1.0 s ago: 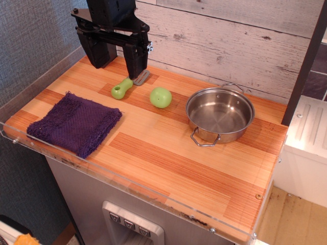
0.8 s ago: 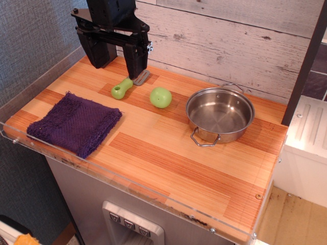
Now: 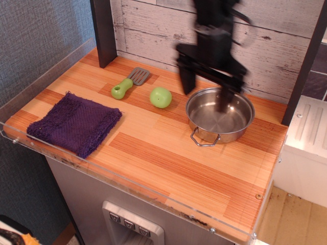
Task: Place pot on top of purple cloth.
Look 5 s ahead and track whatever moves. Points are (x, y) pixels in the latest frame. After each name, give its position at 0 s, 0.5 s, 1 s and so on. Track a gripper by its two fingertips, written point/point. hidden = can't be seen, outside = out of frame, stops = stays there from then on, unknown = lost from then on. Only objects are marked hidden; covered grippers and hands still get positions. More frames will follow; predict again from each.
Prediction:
steel pot: (220, 115) (220, 115) (220, 115) (216, 116) (199, 79) (118, 78) (44, 105) (50, 109) (59, 110) (72, 110) (83, 113)
black robot gripper: (188, 93)/(222, 110) (214, 116)/(246, 136) (213, 132)/(242, 153) (229, 134)/(241, 142) (219, 83)/(226, 87) (140, 83)/(147, 86) (60, 110)/(68, 113) (67, 115)/(74, 118) (76, 116)/(83, 118) (89, 119)/(97, 122) (91, 122)/(107, 128)

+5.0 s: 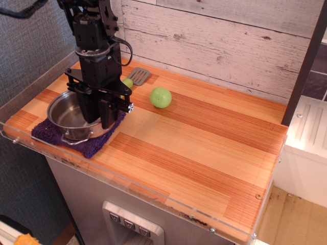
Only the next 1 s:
black robot gripper: (91, 122)/(107, 128) (99, 95)/(123, 107) (106, 69)/(139, 85)

